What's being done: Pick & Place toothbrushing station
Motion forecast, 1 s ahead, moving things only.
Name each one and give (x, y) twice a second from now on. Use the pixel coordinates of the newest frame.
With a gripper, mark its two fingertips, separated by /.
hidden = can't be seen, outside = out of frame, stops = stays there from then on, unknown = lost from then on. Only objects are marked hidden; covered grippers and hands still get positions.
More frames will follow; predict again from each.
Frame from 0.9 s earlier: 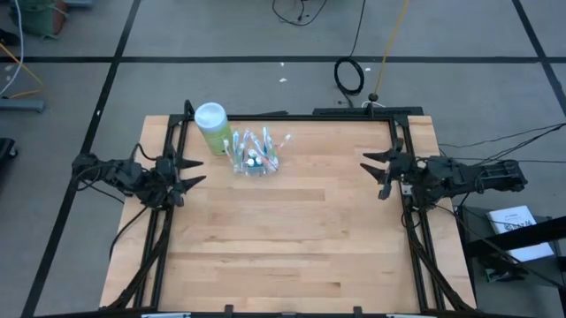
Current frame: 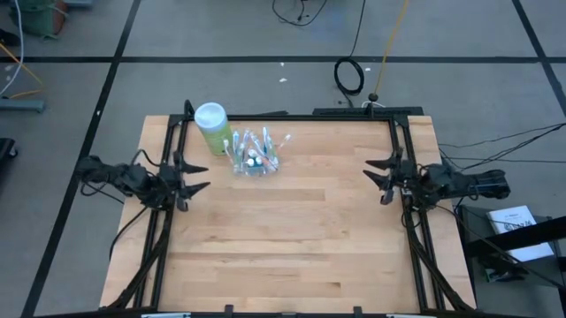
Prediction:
robot's left gripper: (209, 169)/(211, 183) (217, 175)/(219, 188) (218, 176)/(220, 189)

